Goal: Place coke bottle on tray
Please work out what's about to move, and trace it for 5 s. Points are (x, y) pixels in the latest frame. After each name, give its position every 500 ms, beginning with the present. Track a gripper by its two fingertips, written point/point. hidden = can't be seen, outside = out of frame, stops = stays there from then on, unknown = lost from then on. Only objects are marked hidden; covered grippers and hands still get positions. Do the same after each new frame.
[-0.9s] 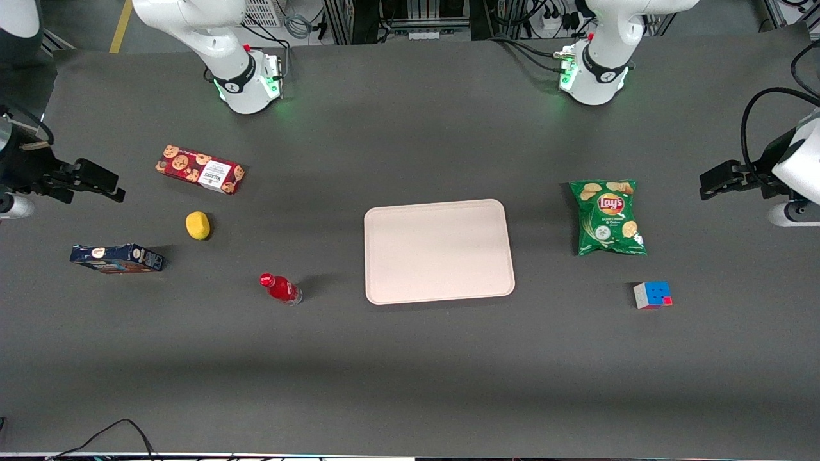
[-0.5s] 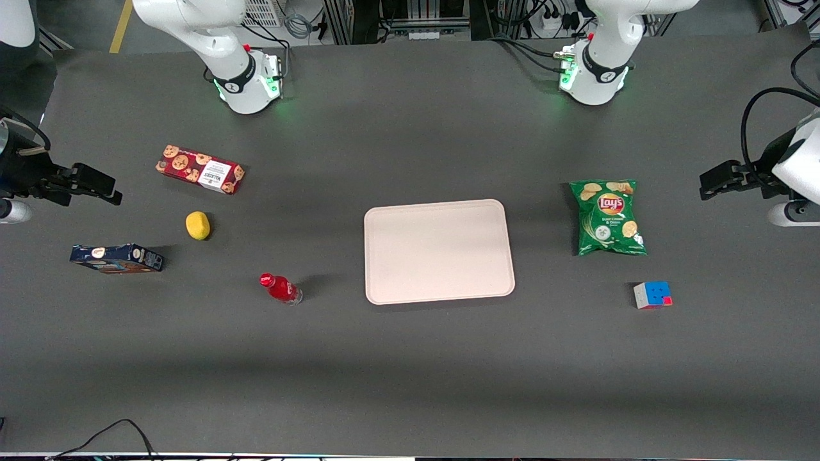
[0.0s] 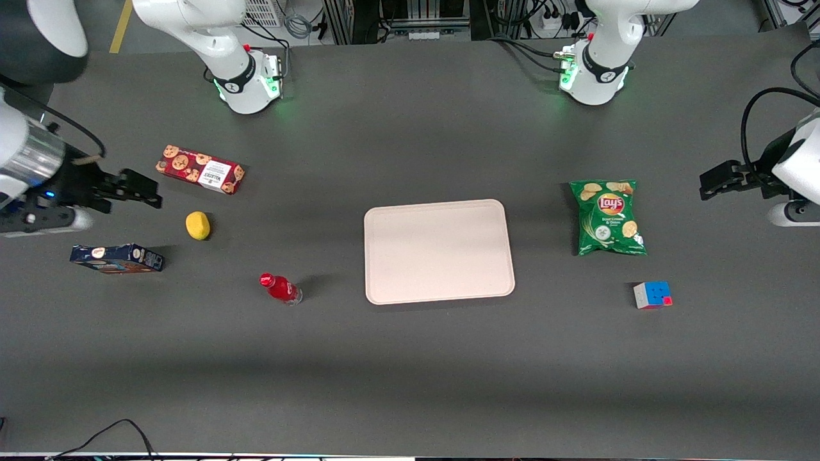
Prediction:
red coke bottle: (282, 288) (282, 288) (282, 288) (282, 288) (282, 288) (280, 288) (278, 287) (282, 237) (351, 217) (379, 245) (385, 258)
gripper: (113, 209)/(160, 204) (204, 252)/(247, 248) (233, 270)/(273, 266) (244, 277)/(283, 273) (252, 282)/(285, 278) (264, 284)/(279, 282) (259, 281)/(273, 279) (258, 224)/(274, 223) (335, 195)/(350, 194) (372, 236)/(386, 237) (374, 246)/(387, 247)

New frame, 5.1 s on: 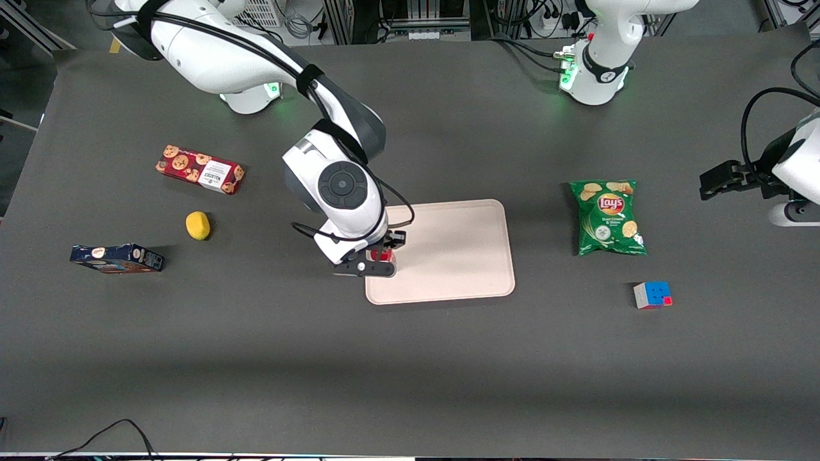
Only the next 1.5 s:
gripper: (374, 247)/(387, 248) (369, 250)/(394, 252) (324, 252)/(367, 259) (202, 230)/(248, 232)

